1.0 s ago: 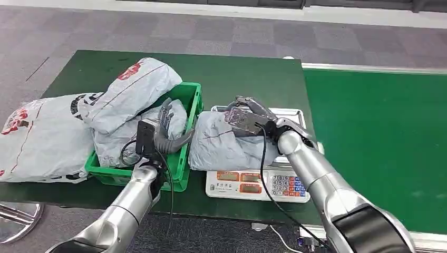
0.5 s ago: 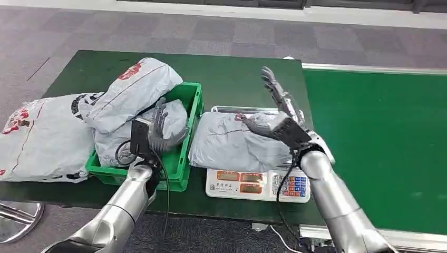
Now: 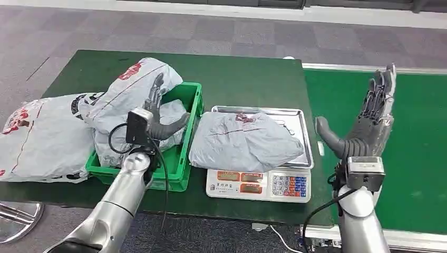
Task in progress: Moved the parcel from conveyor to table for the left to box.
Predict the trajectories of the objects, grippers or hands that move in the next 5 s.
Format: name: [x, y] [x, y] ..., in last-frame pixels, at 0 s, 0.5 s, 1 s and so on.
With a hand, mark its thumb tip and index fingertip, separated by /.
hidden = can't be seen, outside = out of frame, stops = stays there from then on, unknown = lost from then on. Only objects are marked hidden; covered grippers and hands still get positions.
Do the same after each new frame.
small grey plastic parcel: [244, 141] [246, 143] [242, 140] [240, 139] [166, 77] [116, 53] [124, 105] [135, 132] [141, 132] [144, 132] [145, 132]
left robot hand: [188, 115]/[161, 74] [227, 137]/[233, 107] [244, 143]/[260, 124] [242, 144]/[249, 135] [180, 113]/[159, 88] [130, 95]/[103, 67] [137, 117]/[119, 104] [155, 134]/[136, 127] [149, 118]/[115, 96] [116, 106]/[80, 74] [135, 120]/[126, 86]
right robot hand: [320, 119]/[380, 71] [321, 116]/[386, 66] [315, 112]/[380, 59] [314, 110]/[377, 59] [322, 107]/[386, 57] [323, 113]/[388, 64] [316, 123]/[377, 74] [313, 125]/[370, 75] [311, 125]/[367, 75] [312, 120]/[368, 73] [314, 121]/[359, 85]

